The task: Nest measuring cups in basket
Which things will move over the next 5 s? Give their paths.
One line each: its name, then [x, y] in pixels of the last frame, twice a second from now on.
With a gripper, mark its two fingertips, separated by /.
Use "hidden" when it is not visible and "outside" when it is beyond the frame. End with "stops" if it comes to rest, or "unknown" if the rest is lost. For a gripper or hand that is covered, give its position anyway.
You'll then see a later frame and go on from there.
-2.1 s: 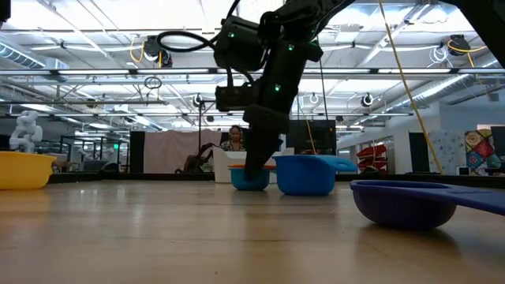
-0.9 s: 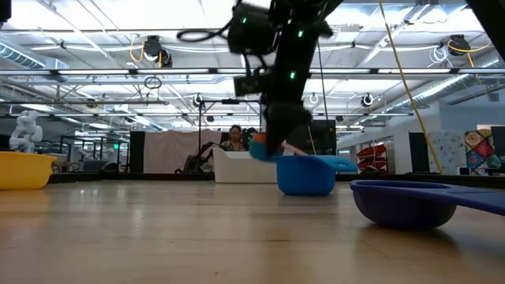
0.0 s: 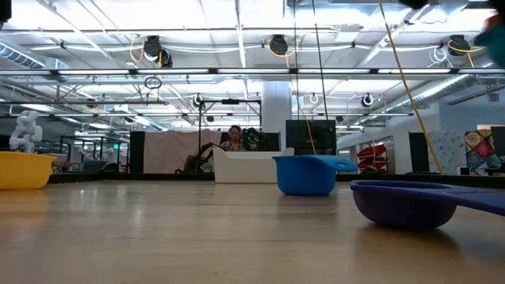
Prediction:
teal measuring cup: [497, 43] hidden hidden hidden hidden hidden hidden hidden hidden [493, 162] [456, 163]
orange measuring cup: [500, 24] hidden hidden hidden hidden hidden hidden hidden hidden [494, 148] [461, 153]
green measuring cup: hidden hidden hidden hidden hidden hidden hidden hidden hidden [489, 175] [454, 175]
robot's right gripper: outside outside outside outside outside outside outside outside outside [496, 179]/[497, 178] [445, 175]/[445, 175]

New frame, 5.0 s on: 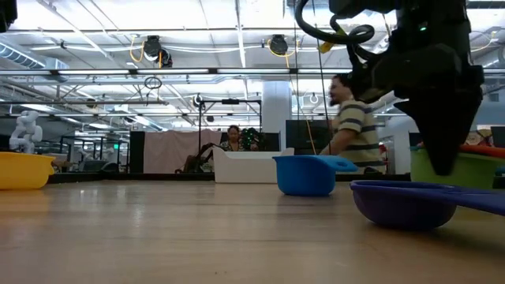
robot's left gripper: outside outside outside outside outside outside [78, 49]/[62, 38] [49, 91]/[34, 90] outside outside [4, 176]/outside
robot's right gripper: [445, 175]/[445, 175] [444, 188]/[453, 182] [428, 158]/[439, 159] [379, 116]/[394, 124] [379, 80]/[391, 105] [355, 107]/[360, 124] [275, 67]/[280, 81] outside/[295, 10] outside/[297, 6] outside/[284, 2] outside

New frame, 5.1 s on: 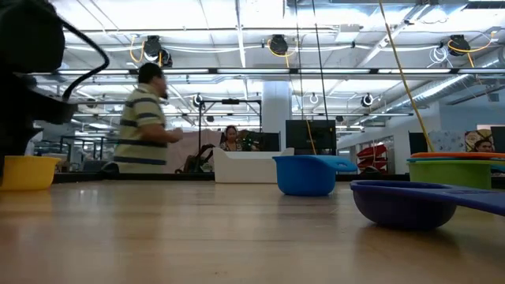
yellow measuring cup: [26, 172] [30, 170] [76, 153] [163, 119] [159, 99] [157, 78] [176, 64] [251, 79] [276, 85] [291, 98] [295, 114]
robot's left gripper: [7, 180]/outside [26, 188]/[26, 188] [99, 162]/[101, 161] [192, 105]/[192, 103] [202, 70]/[201, 68] [163, 71]/[163, 68] [195, 49]/[194, 46] [261, 93]/[260, 94] [289, 89]/[288, 90] [297, 115]/[296, 116] [302, 125]/[301, 125]
robot's right gripper: outside outside outside outside/[308, 13] [272, 31]/[277, 50] [268, 28]/[273, 47] [273, 34]/[276, 52] [298, 43]/[301, 56] [337, 36]/[342, 49] [327, 43]/[332, 56] [319, 42]/[324, 54]

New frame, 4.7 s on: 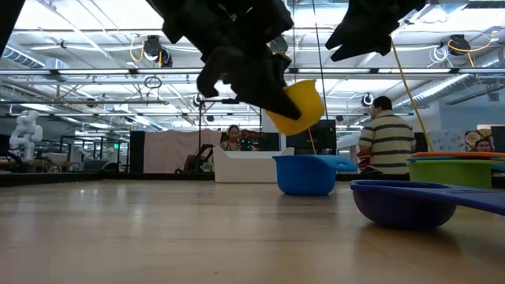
yellow measuring cup: [295, 107] [295, 118] [293, 121] [295, 126] [306, 142] [305, 147] [305, 162] stops
robot's left gripper: [302, 117]/[300, 118] [303, 126]/[301, 126] [303, 125]/[301, 126] [304, 125]/[300, 126] [307, 122]/[302, 124] [294, 132]/[288, 132] [295, 128]/[291, 130] [291, 129]/[286, 130] [265, 148]/[259, 151] [259, 149]/[252, 150] [261, 144]/[256, 145]
robot's right gripper: [325, 46]/[330, 57] [317, 43]/[322, 54] [314, 39]/[319, 51] [314, 39]/[320, 51] [314, 39]/[320, 51] [315, 39]/[320, 52] [314, 40]/[320, 54] [317, 102]/[319, 109] [292, 119]/[290, 120] [278, 139]/[275, 136] [267, 149]/[264, 146]

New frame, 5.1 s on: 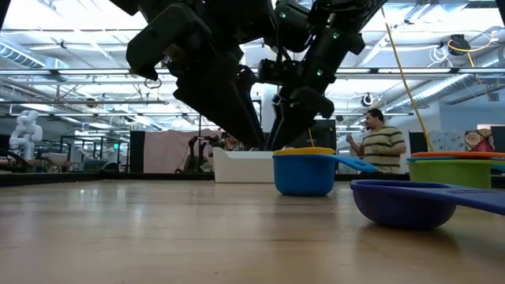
yellow measuring cup: [305, 162] [307, 157] [294, 162] [294, 162] [294, 162] [296, 161] [298, 161] [302, 162] [306, 162] [308, 161] [311, 161]
blue measuring cup: [309, 174] [294, 170] [280, 174] [280, 174] [280, 174] [281, 173] [283, 173] [286, 174] [289, 174] stops
robot's left gripper: [263, 143]/[257, 144] [266, 142]/[260, 142] [266, 141]/[261, 143] [260, 123]/[260, 130] [241, 151]/[242, 154] [238, 159]/[240, 163] [246, 161]/[248, 165] [246, 172]/[248, 177] [240, 187]/[241, 192] [231, 191]/[232, 196] [228, 194]/[229, 198]
robot's right gripper: [271, 152]/[268, 149] [334, 173]/[327, 168] [318, 125]/[314, 124] [348, 155]/[341, 153] [346, 149]/[336, 148] [349, 145]/[338, 145] [350, 146]/[338, 147] [363, 170]/[350, 170] [357, 166]/[344, 167] [363, 166]/[353, 168] [351, 199]/[351, 199]

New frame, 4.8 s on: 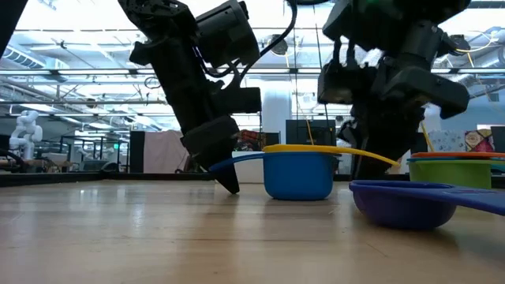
yellow measuring cup: [311, 161] [311, 161] [311, 161] [310, 161] [309, 161] [290, 161] [271, 162] [277, 163] stops
blue measuring cup: [293, 174] [293, 174] [293, 174] [292, 174] [291, 174] [276, 174] [261, 174] [266, 174] stops
robot's right gripper: [355, 192]/[352, 193] [330, 152]/[330, 152] [338, 76]/[338, 76] [334, 144]/[334, 144] [287, 173]/[287, 173] [273, 173]/[273, 173] [261, 167]/[261, 167] [278, 159]/[278, 159] [310, 131]/[310, 131] [321, 156]/[312, 149] [318, 163]/[306, 154]

